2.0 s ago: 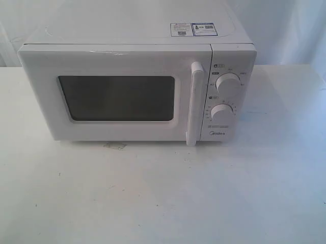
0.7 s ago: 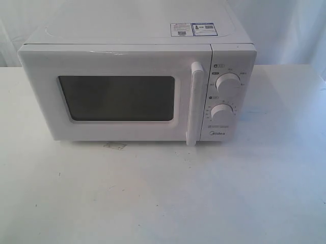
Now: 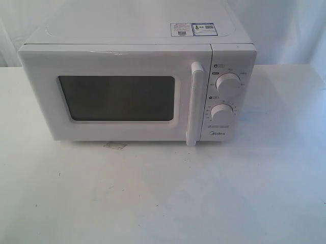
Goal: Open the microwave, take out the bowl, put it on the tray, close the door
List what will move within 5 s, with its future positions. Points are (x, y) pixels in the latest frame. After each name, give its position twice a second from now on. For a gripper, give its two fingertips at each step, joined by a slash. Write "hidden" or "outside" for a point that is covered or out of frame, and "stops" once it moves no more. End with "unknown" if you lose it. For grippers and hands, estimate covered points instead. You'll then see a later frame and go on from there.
robot's right gripper: outside outside outside (291, 110)/(291, 110) (177, 139)/(177, 138) (267, 55)/(267, 55) (216, 93)/(216, 93) (205, 110)/(205, 110) (193, 102)/(208, 80) (191, 98)/(207, 77) (182, 101)/(197, 85)

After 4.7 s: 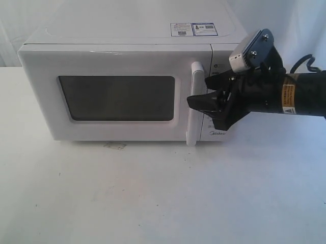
robot's right gripper: (189, 102)/(205, 83) (183, 97)/(194, 85) (189, 92)/(194, 87) (193, 97)/(194, 95) (190, 101)/(195, 95) (171, 101)/(184, 87) (166, 103)/(180, 88) (165, 117)/(177, 93) (166, 118)/(178, 93) (170, 97)/(184, 86) (179, 88)/(186, 84)

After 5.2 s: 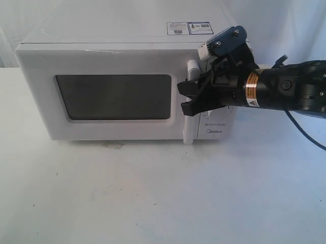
white microwave door: (116, 94) (115, 97) (113, 104) (102, 117) (69, 140) (31, 150) (25, 150) stops
robot's right gripper: (179, 88)/(186, 84) (172, 100)/(177, 93) (168, 109)/(172, 104) (157, 114)/(173, 107) (159, 161)/(167, 154) (151, 148)/(151, 148) (119, 115)/(119, 115) (128, 96)/(128, 96) (129, 114)/(129, 114) (113, 133)/(113, 107) (108, 127)/(108, 102)

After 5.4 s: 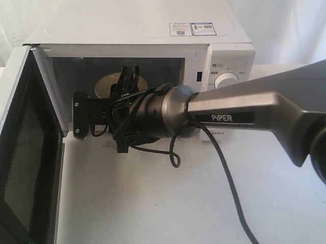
cream bowl: (120, 91) (120, 91) (121, 91) (123, 87) (122, 85) (126, 102) (211, 145) (254, 165) (252, 174) (254, 176) (255, 182)
robot's right gripper: (118, 124)/(120, 100) (113, 119)/(116, 95) (113, 116)/(117, 95) (115, 118)/(118, 101) (115, 112)/(115, 110) (104, 120)/(106, 118) (192, 175)/(194, 172) (264, 205)/(267, 203) (223, 190)/(225, 188) (233, 199)/(235, 197) (221, 205)/(231, 195)

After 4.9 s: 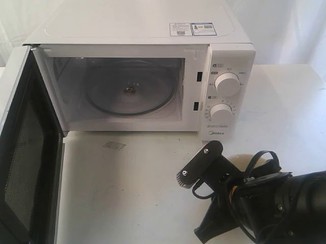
robot's right gripper: (224, 203)/(230, 197) (230, 195)/(241, 185) (202, 141)/(203, 140) outside outside outside outside outside outside outside outside

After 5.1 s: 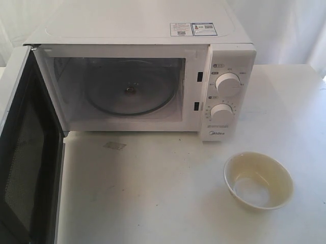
white microwave door: (24, 150) (58, 148) (105, 112) (114, 110) (112, 114) (114, 108) (118, 98) (119, 96) stops
robot's left gripper: outside outside (32, 10)/(31, 14) (53, 96)/(54, 98) (30, 89)/(32, 90) (30, 91)/(32, 92) (30, 92)/(32, 93) (30, 93)/(32, 94) (32, 98)/(34, 99) stops
robot's right gripper: outside outside outside (147, 132)/(147, 132) (131, 108)/(131, 108) (148, 100)/(148, 100) (163, 83)/(163, 83) (166, 75)/(166, 75) (165, 68)/(165, 68) (166, 39)/(166, 39) (168, 38)/(168, 38)

